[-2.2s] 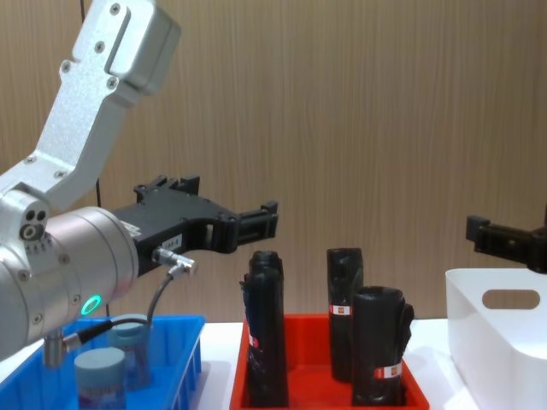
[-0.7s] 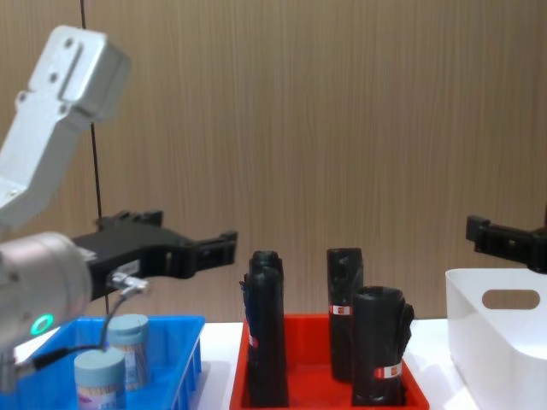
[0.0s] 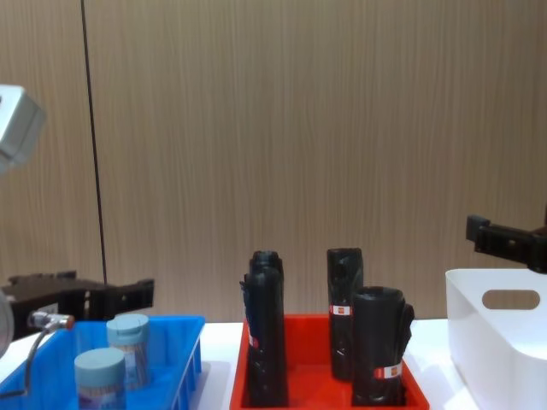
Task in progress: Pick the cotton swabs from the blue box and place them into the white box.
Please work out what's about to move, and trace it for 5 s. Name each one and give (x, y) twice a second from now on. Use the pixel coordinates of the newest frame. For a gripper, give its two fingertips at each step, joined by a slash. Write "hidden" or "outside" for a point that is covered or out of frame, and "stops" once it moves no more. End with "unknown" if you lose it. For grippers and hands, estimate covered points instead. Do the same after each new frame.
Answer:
cotton swab jar with light blue lid: (101, 389) (101, 389) (101, 389) (101, 389) (101, 389) (101, 389) (103, 382) (114, 354) (141, 309) (178, 284) (219, 279)
left gripper: (70, 279)/(147, 290) (54, 318)/(126, 324) (53, 349)/(115, 356) (63, 355)/(120, 362) (73, 361)/(125, 368) (84, 365)/(127, 372) (91, 359)/(128, 365) (103, 330)/(136, 337) (131, 284)/(162, 293) (167, 256)/(197, 268) (202, 247)/(233, 262)

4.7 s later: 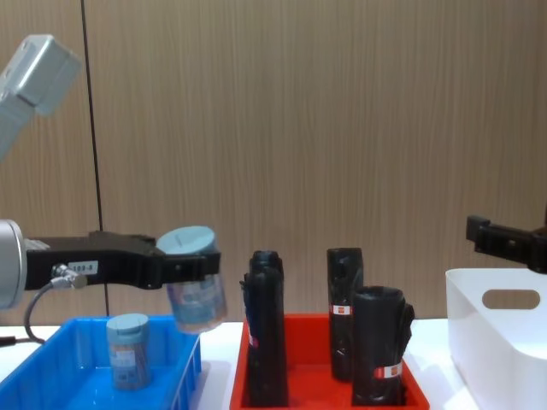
cotton swab jar with light blue lid: (193, 279) (236, 279) (258, 296) (260, 299) (263, 302) (265, 306) stops
left gripper: (180, 250)/(211, 263) (217, 244)/(248, 261) (236, 254)/(267, 274) (238, 256)/(268, 277) (239, 258)/(270, 280) stops
right gripper: (473, 228)/(545, 214) (473, 228)/(545, 214) (473, 228)/(545, 214) (455, 241)/(525, 221) (438, 255)/(502, 228) (421, 268)/(480, 235) (374, 308)/(426, 266) (328, 343)/(374, 292) (291, 342)/(337, 290) (254, 341)/(304, 287) (226, 334)/(279, 281)

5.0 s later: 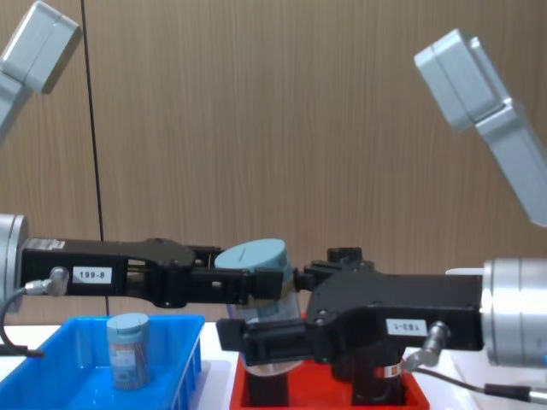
cotton swab jar with light blue lid: (262, 307) (258, 308) (258, 308) (259, 309) (262, 308) (262, 310) (264, 313) (276, 310) (305, 300) (333, 290) (415, 262)
right gripper: (226, 334)/(279, 281) (207, 340)/(262, 284) (210, 339)/(259, 289) (220, 331)/(258, 295) (227, 325)/(259, 294) (227, 325)/(259, 294) (230, 328)/(261, 297) (244, 324)/(275, 295) (273, 311)/(306, 286) (303, 299)/(337, 277) (385, 269)/(421, 251)

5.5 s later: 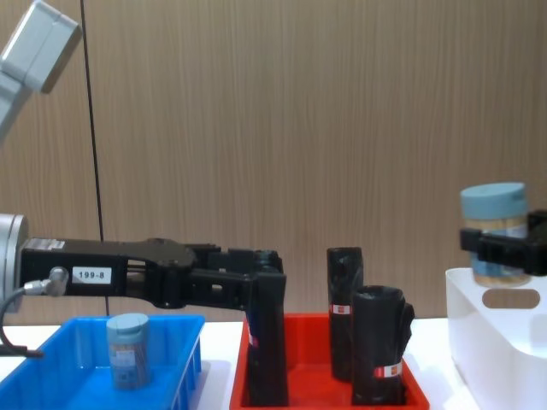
cotton swab jar with light blue lid: (497, 234) (539, 246) hidden hidden hidden hidden hidden hidden hidden hidden hidden
left gripper: (247, 261)/(274, 289) (247, 261)/(274, 289) (247, 261)/(274, 289) (248, 261)/(278, 289) (248, 258)/(287, 288) (245, 251)/(297, 283) (237, 236)/(297, 268) (223, 217)/(291, 247) (206, 196)/(281, 224) (198, 186)/(275, 213) (196, 185)/(273, 212)
right gripper: (467, 239)/(506, 225) (509, 249)/(541, 236) (530, 266)/(545, 249) (532, 271)/(545, 252) (517, 270)/(545, 251) (495, 264)/(545, 246) (480, 248)/(545, 231) (474, 233)/(545, 218) (473, 229)/(545, 214) (473, 228)/(545, 214) (459, 246)/(530, 230)

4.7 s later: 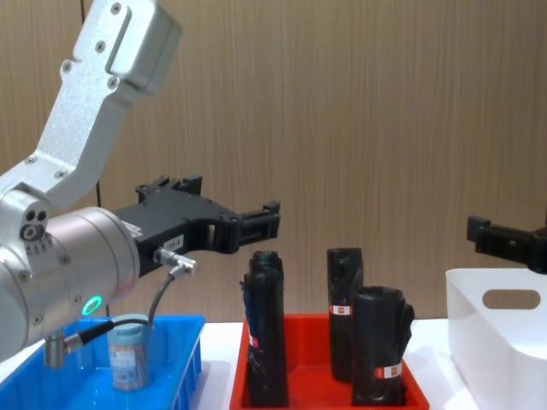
black garbage bag roll: (379, 357) (379, 357) (379, 357) (379, 357) (379, 357) (379, 357) (380, 357) (378, 342) (379, 307) (412, 231) (473, 197)
right gripper: (473, 228)/(545, 214) (449, 258)/(519, 240) (424, 287)/(492, 266) (401, 307)/(465, 285) (379, 318)/(438, 297) (362, 323)/(416, 304) (353, 323)/(398, 307) (352, 301)/(389, 290) (358, 257)/(393, 249) (399, 183)/(432, 177) (457, 152)/(491, 146)

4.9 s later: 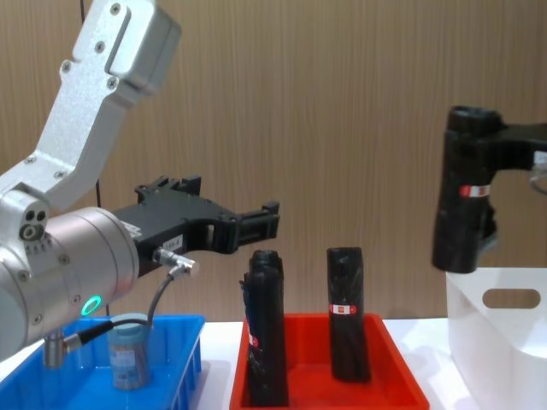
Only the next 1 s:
black garbage bag roll: (466, 190) (500, 226) (533, 263)
right gripper: (450, 144)/(486, 139) (482, 181)/(512, 175) (513, 217)/(537, 210)

